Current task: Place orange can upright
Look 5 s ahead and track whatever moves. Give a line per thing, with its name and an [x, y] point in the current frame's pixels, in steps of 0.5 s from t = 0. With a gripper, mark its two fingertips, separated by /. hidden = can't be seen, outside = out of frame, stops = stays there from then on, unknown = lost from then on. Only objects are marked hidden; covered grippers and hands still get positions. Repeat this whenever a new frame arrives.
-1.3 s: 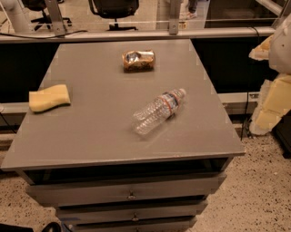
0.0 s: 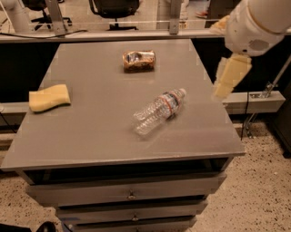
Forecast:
orange can: [139, 61] [139, 61] [139, 61] [139, 61] [139, 61] [139, 61] [139, 61] [138, 60] [137, 54] [135, 42] [137, 41]
robot gripper: [216, 98]/[211, 29] [192, 78]/[183, 18] [172, 65]/[164, 13] [158, 63]/[151, 16] [145, 66]/[143, 22] [141, 71]/[139, 29] [136, 75]/[135, 38] [133, 70]/[133, 47] [130, 63]/[130, 44] [127, 47]/[126, 30] [129, 44]/[127, 28]

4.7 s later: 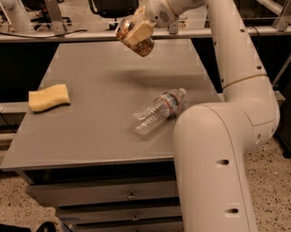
orange can: [135, 38] [138, 42] [141, 47] [143, 50] [142, 51] [145, 54] [148, 61] [149, 64] [151, 66] [154, 67] [154, 67]
robot gripper: [126, 42]/[125, 26] [130, 46]/[129, 30] [134, 49]/[133, 34] [137, 52]/[136, 37] [135, 53]/[135, 39] [139, 56]/[139, 41] [141, 63]/[142, 47] [143, 67]/[144, 51] [145, 68]/[146, 52] [148, 68]/[150, 53] [150, 75]/[153, 52]

